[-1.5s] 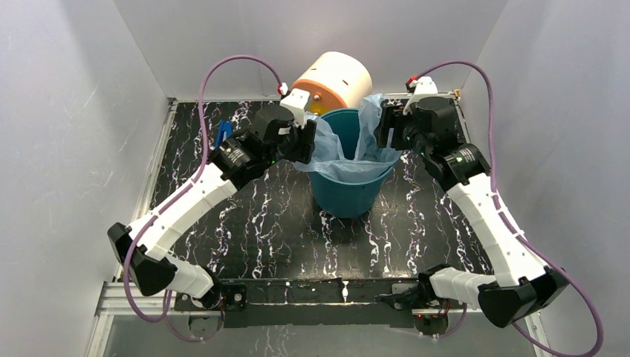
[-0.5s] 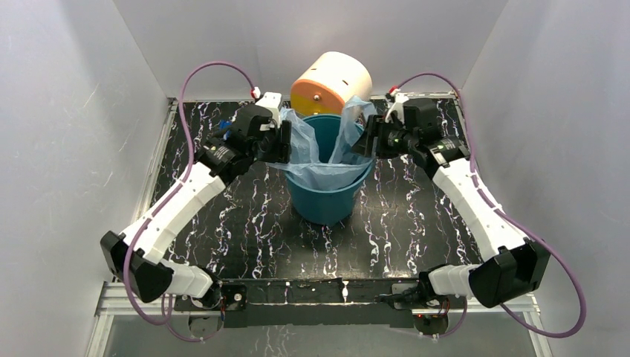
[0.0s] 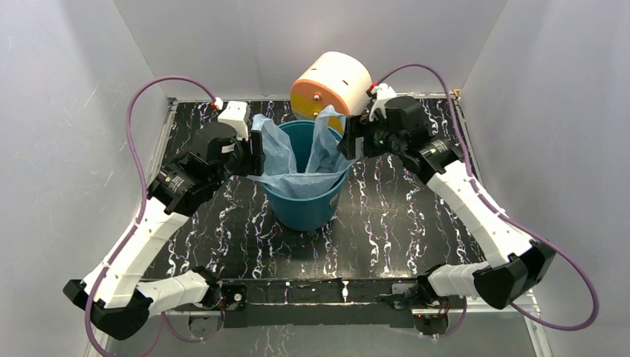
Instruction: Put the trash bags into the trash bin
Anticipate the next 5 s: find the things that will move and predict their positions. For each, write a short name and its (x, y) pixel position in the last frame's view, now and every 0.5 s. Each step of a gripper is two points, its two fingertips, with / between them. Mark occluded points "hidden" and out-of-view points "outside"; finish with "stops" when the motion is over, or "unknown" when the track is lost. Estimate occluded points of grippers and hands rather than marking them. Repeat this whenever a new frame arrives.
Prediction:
robot's left gripper: (244, 153)/(264, 155) (239, 138)/(261, 143) (257, 113)/(280, 123) (263, 119)/(269, 122) (257, 129)/(258, 129) (224, 144)/(226, 144) (213, 174)/(221, 174) (203, 145)/(227, 147) (231, 134)/(253, 145) (230, 138)/(250, 153) (237, 139)/(252, 152)
robot's right gripper: (338, 147)/(364, 141) (324, 118)/(347, 102) (296, 134)/(316, 112) (301, 133)/(322, 110) (297, 123)/(309, 113) (369, 108)/(369, 108) (377, 133)/(380, 133) (368, 116)/(384, 109) (342, 117)/(358, 95) (335, 127)/(341, 102) (336, 127)/(339, 106)

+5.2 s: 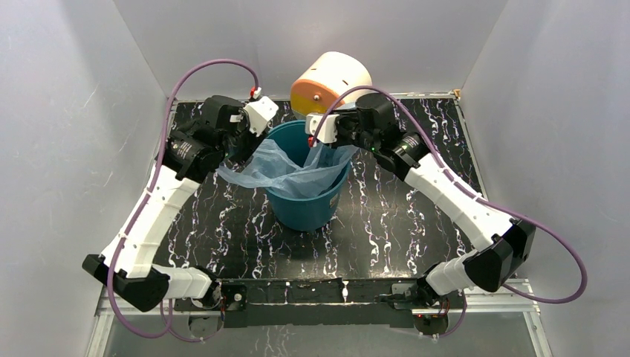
robot's left gripper: (239, 138)/(249, 147) (239, 145)/(240, 146) (228, 138)/(230, 139) (223, 136)/(225, 136) (224, 133)/(226, 133) (229, 133)/(231, 133) (227, 133)/(229, 134) (229, 134)/(231, 134) (228, 135)/(242, 140) (240, 130)/(257, 142) (248, 134)/(262, 149)
robot's right gripper: (334, 123)/(335, 113) (342, 107)/(342, 107) (353, 136)/(353, 136) (355, 137)/(355, 137) (360, 149)/(366, 143) (344, 146)/(359, 122) (330, 151)/(335, 127) (324, 151)/(324, 143) (323, 143)/(323, 143) (324, 137)/(324, 137) (327, 137)/(327, 137)

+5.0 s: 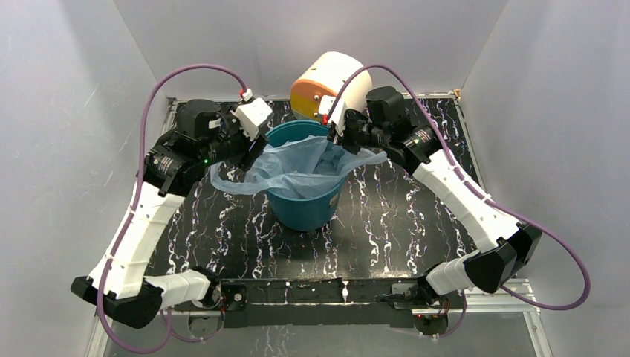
translucent blue trash bag: (298, 168) (298, 167) (297, 161) (297, 156) (297, 156) (297, 156) (296, 151) (297, 152) (300, 158) stops
robot's left gripper: (248, 135)/(263, 150) (250, 143)/(252, 145) (246, 134)/(248, 135) (253, 121)/(254, 122) (246, 125)/(248, 126) (232, 133)/(246, 136) (204, 123)/(235, 122) (208, 128)/(240, 128) (210, 126)/(242, 129) (208, 142)/(237, 146) (211, 143)/(231, 145)
robot's right gripper: (327, 137)/(327, 137) (326, 135)/(326, 135) (328, 128)/(328, 128) (331, 113)/(331, 113) (342, 122)/(343, 120) (352, 126)/(365, 117) (379, 107)/(400, 106) (373, 111)/(388, 113) (360, 110)/(378, 106) (346, 124)/(368, 110) (356, 114)/(382, 97)

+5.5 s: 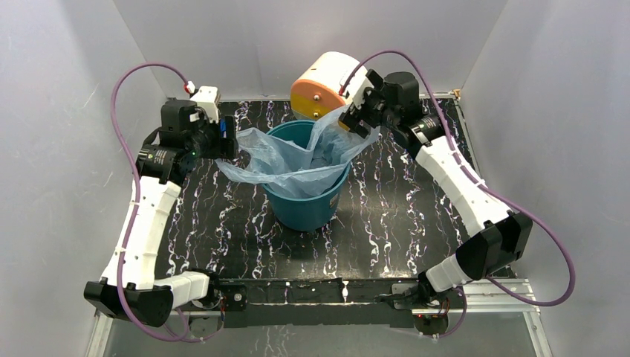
robot's left gripper: (210, 141)/(236, 144) (226, 133)/(246, 142) (235, 139)/(239, 141) (231, 135)/(233, 135) (232, 141)/(233, 141) (241, 167)/(242, 167) (229, 154)/(242, 154) (207, 150)/(229, 146) (202, 156)/(225, 151) (201, 157)/(224, 152) (193, 142)/(215, 133)
robot's right gripper: (349, 119)/(366, 92) (353, 115)/(368, 87) (349, 104)/(353, 95) (375, 104)/(375, 104) (363, 130)/(365, 128) (356, 149)/(359, 147) (364, 147)/(388, 140) (361, 118)/(388, 109) (358, 124)/(384, 121) (354, 157)/(378, 156) (353, 163)/(377, 161)

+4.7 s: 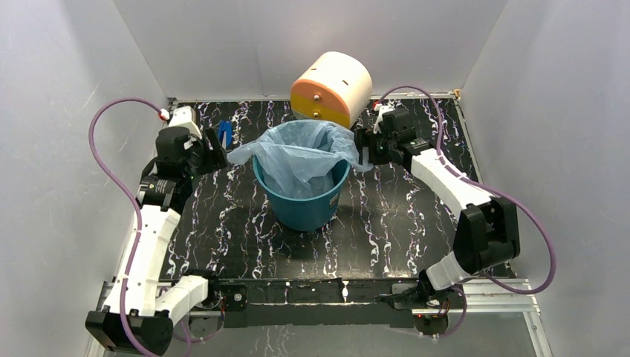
robot's left gripper: (200, 157)/(224, 151) (191, 138)/(211, 129) (213, 141)/(230, 133) (224, 148)/(238, 141) (231, 158)/(242, 152) (237, 176)/(246, 170) (239, 183)/(247, 178) stops
robot's right gripper: (352, 160)/(376, 158) (354, 160)/(377, 158) (353, 140)/(377, 137) (364, 143)/(389, 143) (365, 143)/(384, 143) (357, 167)/(370, 172) (348, 181)/(361, 187) (353, 171)/(371, 177) (355, 159)/(372, 163) (352, 177)/(369, 184) (367, 144)/(389, 149)

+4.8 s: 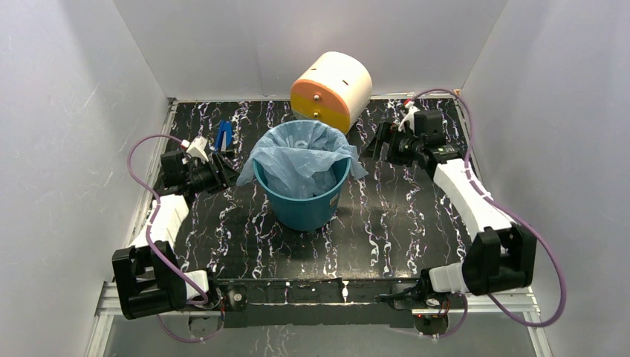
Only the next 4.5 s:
robot's right gripper: (363, 154)/(385, 158) (348, 130)/(361, 129) (295, 146)/(308, 140) (286, 168)/(292, 160) (290, 176)/(294, 169) (286, 172)/(292, 165) (269, 172)/(277, 166) (277, 182)/(283, 169) (275, 178)/(282, 166) (263, 162)/(273, 158)

